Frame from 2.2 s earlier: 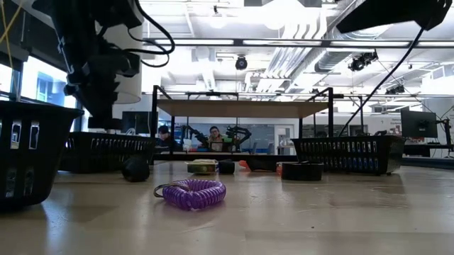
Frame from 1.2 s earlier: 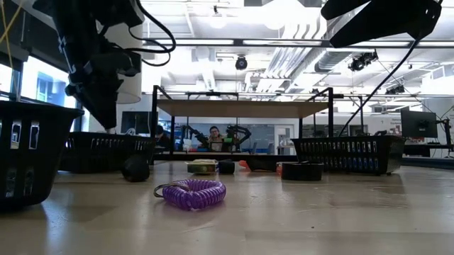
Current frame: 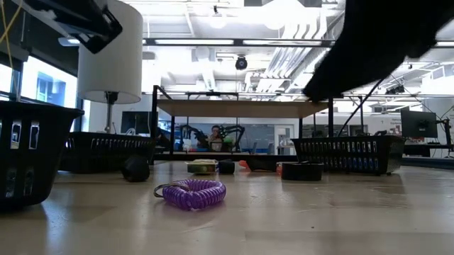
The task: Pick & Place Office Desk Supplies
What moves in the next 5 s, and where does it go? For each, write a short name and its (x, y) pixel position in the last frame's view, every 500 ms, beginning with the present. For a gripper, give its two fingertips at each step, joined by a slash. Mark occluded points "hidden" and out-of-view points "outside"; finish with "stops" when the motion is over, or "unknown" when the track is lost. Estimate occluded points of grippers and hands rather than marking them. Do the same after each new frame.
orange coil keychain: (292, 170) (292, 170) (292, 170) (292, 170) (292, 171) (292, 170) (292, 170) (292, 170) (292, 142) (292, 114) (292, 86)
robot's left gripper: (107, 29)/(94, 15) (76, 4)/outside (75, 38)/(44, 20) (75, 37)/(44, 21) (75, 37)/(44, 20) (76, 32)/(45, 15) (77, 30)/(46, 12) stops
robot's right gripper: (308, 94)/(314, 99) (296, 135)/(304, 132) (270, 157)/(285, 158) (269, 158)/(286, 163) (276, 162)/(294, 166) (275, 166)/(294, 169) (273, 175)/(292, 177) (276, 178)/(290, 178) (282, 178)/(284, 178) (283, 166)/(284, 166) (283, 87)/(283, 87)

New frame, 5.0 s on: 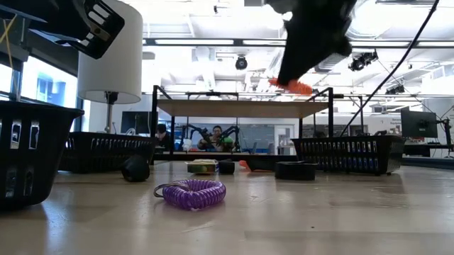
orange coil keychain: (292, 86) (316, 111) (339, 136) (351, 152) stops
robot's left gripper: (78, 28)/(47, 9) (78, 28)/(47, 9) (78, 26)/(47, 6) (78, 25)/(47, 6) (78, 25)/(47, 6) (80, 19)/outside (81, 9)/outside (114, 14)/outside (123, 20)/(102, 4) stops
robot's right gripper: (283, 87)/(283, 87) (342, 76)/(342, 76) (347, 127)/(347, 127) (346, 143)/(348, 142) (340, 124)/(348, 121) (310, 73)/(313, 80) (312, 109)/(304, 111) (302, 134)/(298, 134) (311, 153)/(307, 150) (296, 158)/(293, 154) (302, 171)/(299, 166)

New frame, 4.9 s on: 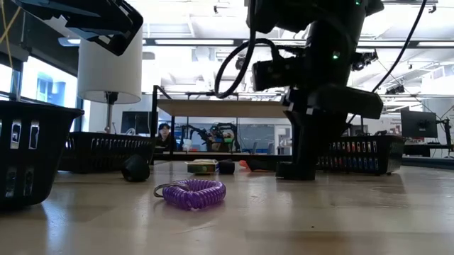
black tape roll: (295, 171) (295, 170) (278, 148) (220, 75) (201, 38) (193, 22) (191, 19) (190, 19) (191, 19) (191, 19) (191, 24)
robot's left gripper: (123, 23)/(103, 6) (123, 23)/(103, 6) (123, 23)/(104, 5) (152, 31)/(139, 16) (157, 35)/(144, 21) (177, 68)/(141, 44) (194, 38)/outside (200, 24)/outside (197, 18)/outside (192, 10)/(188, 2) (187, 11)/(187, 10)
robot's right gripper: (302, 170)/(298, 165) (302, 171)/(302, 171) (293, 162)/(293, 162) (225, 71)/(225, 71) (207, 41)/(207, 41) (206, 40)/(206, 40) (205, 37)/(205, 37) (205, 37)/(205, 38) (205, 38)/(205, 38) (205, 37)/(205, 37) (198, 41)/(200, 45)

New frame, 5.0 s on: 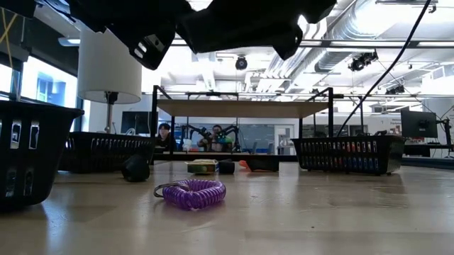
black tape roll: (191, 24) (189, 38) (159, 50) (109, 111) (113, 136) (114, 139) (116, 142) (117, 145) hidden hidden hidden
robot's left gripper: (187, 11)/(187, 10) (179, 19)/(179, 18) (154, 35)/(154, 35) (114, 107)/(114, 107) (117, 122)/(118, 122) (116, 121)/(120, 122) (121, 114)/(122, 116) (112, 120)/(112, 121) (118, 110)/(120, 111) (135, 92)/(134, 85) (152, 83)/(139, 60)
robot's right gripper: (198, 41)/(200, 45) (203, 16)/(208, 31) outside outside outside outside/(240, 1) outside/(240, 2) outside/(240, 2) outside/(242, 4) outside/(256, 11) outside/(259, 5)

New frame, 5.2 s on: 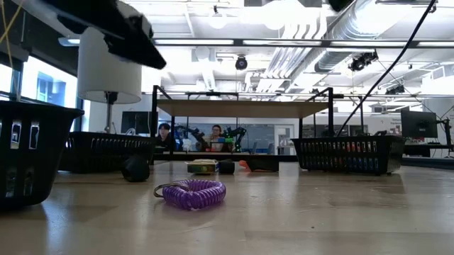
purple coil keychain: (192, 194) (192, 194) (192, 194) (192, 194) (190, 191) (194, 186) (195, 182) (176, 160) (171, 74) (156, 39) (156, 26)
black plastic basket: (32, 154) (32, 154) (29, 154) (27, 154) (27, 154) (33, 155) (53, 155) stops
robot's left gripper: (162, 64)/(129, 34) (207, 99)/(167, 87) (212, 132)/(193, 123) (219, 162)/(199, 169) (211, 171)/(189, 180) (202, 202)/(179, 220) (195, 208)/(187, 214) (186, 153)/(184, 153) (172, 49)/(170, 49) (141, 25)/(139, 24) (162, 12)/(159, 11)
robot's right gripper: outside outside outside outside outside outside outside outside outside (183, 19)/(196, 51) outside/(174, 28)

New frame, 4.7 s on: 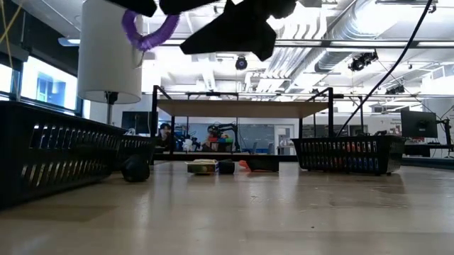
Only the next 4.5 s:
purple coil keychain: (150, 25) (161, 27) (160, 31) (216, 57) (271, 83) (327, 108) hidden hidden hidden hidden
robot's left gripper: (151, 9)/(148, 7) (162, 12)/(159, 11) (170, 21)/(166, 19) (174, 20)/(152, 3) (174, 20)/(151, 4) (151, 2)/outside outside outside outside outside
robot's right gripper: (169, 11)/(186, 48) outside/(173, 23) (172, 7)/(172, 9) (258, 100)/(258, 100) (331, 71)/(331, 71) (327, 104)/(327, 104) (320, 128)/(323, 126) (310, 102)/(319, 101) (318, 23)/(325, 35) (283, 63)/(288, 64)

